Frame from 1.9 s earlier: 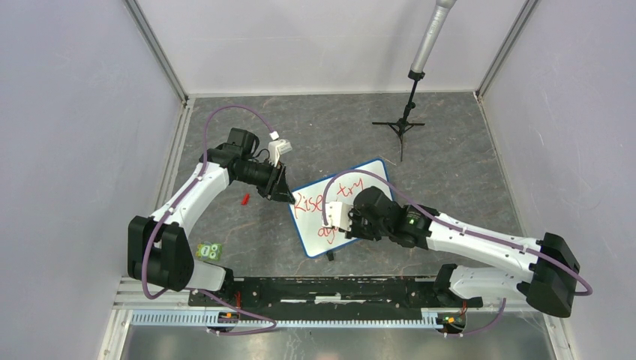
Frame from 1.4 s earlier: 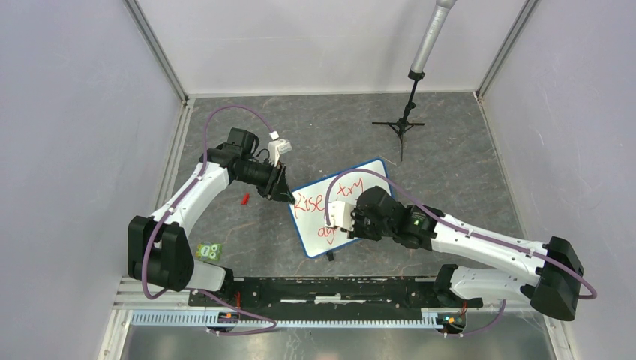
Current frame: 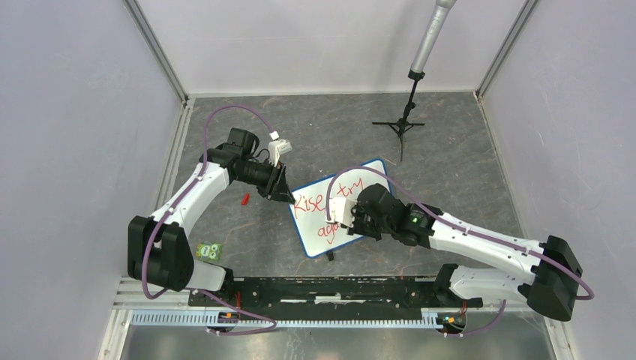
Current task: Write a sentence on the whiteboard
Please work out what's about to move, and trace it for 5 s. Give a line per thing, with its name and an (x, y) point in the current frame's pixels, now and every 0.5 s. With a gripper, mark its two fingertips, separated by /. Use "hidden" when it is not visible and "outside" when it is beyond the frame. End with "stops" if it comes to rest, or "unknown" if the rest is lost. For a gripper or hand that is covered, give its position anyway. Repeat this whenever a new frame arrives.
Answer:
robot's right gripper: (352, 222)/(352, 220) (354, 225)/(355, 222) (349, 217)/(350, 215) (349, 216)/(350, 213) (353, 217)/(354, 214) (356, 218)/(356, 216) (357, 222)/(357, 220) (356, 223)/(357, 221) (357, 217)/(357, 214) (361, 213)/(362, 211) (364, 223)/(364, 221)

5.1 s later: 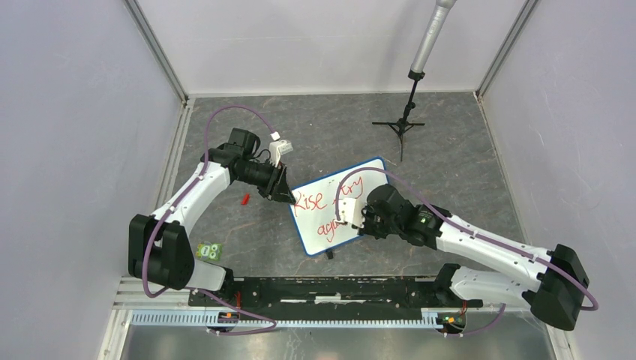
white marker with red tip: (361, 227) (364, 226) (362, 225) (361, 208) (368, 193) (367, 189) (367, 186) (360, 179) (340, 170) (326, 180) (318, 187)
red marker cap: (245, 199) (245, 199) (245, 199) (245, 199) (245, 199) hidden hidden (248, 190) (266, 180) (283, 189) (292, 192)
robot's left gripper: (292, 199)/(296, 202) (292, 199)/(296, 202) (292, 199)/(296, 202) (286, 186)/(295, 192) (235, 169)/(251, 174) (231, 196)/(245, 199) (242, 200)/(252, 205) (248, 200)/(248, 200) (271, 173)/(271, 173) (287, 191)/(287, 191) (295, 194)/(295, 194)
robot's right gripper: (364, 224)/(364, 222) (367, 221)/(367, 219) (368, 220)/(368, 218) (353, 211)/(353, 209) (356, 191)/(356, 189) (353, 186)/(354, 184) (355, 184)/(355, 181) (352, 178)/(353, 176) (337, 168)/(338, 166) (325, 186)/(325, 184) (322, 187)/(322, 186)

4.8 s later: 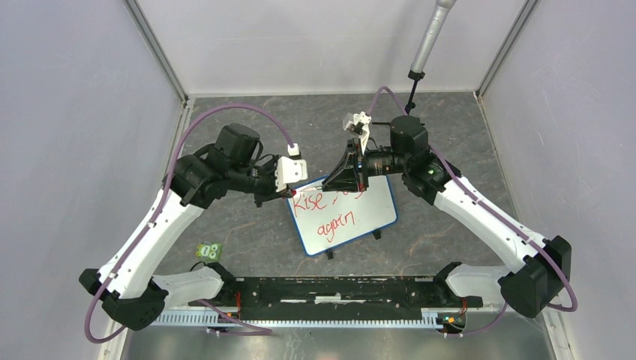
white marker with red tip: (318, 187) (318, 188) (318, 189) (318, 190) (318, 190) (318, 190) (321, 188) (328, 182) (327, 184) (332, 189) (327, 181)
red marker cap: (291, 192) (293, 192) (295, 193) (295, 195) (296, 196) (298, 194) (300, 193) hidden (311, 187) (315, 193) (310, 188)
robot's left gripper: (293, 194)/(293, 194) (296, 193)/(296, 193) (296, 194)/(296, 194) (295, 197)/(295, 197) (295, 199)/(295, 199) (298, 200)/(298, 200) (309, 194)/(309, 194) (318, 169)/(322, 189) (303, 177)/(307, 194) (316, 197)/(316, 199) (318, 202)/(319, 204)

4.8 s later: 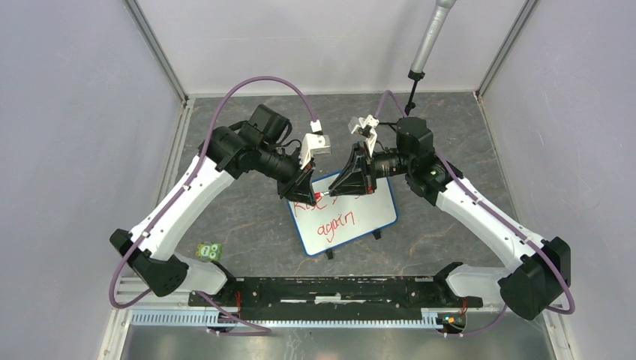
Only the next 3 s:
white marker with red tip: (334, 191) (313, 161) (275, 163) (222, 184) (218, 190) stops
red marker cap: (317, 196) (296, 172) (261, 176) (213, 195) (211, 201) (211, 207) (211, 207)
robot's left gripper: (318, 201)/(318, 202) (310, 182)/(311, 184) (242, 168)/(243, 169) (214, 200)/(215, 200) (210, 208)/(217, 208) (203, 189)/(225, 196) (206, 137)/(231, 143)
robot's right gripper: (328, 192)/(328, 190) (337, 178)/(338, 165) (386, 154)/(397, 136) (400, 179)/(415, 162) (403, 180)/(419, 163) (410, 180)/(426, 164) (441, 163)/(462, 150)

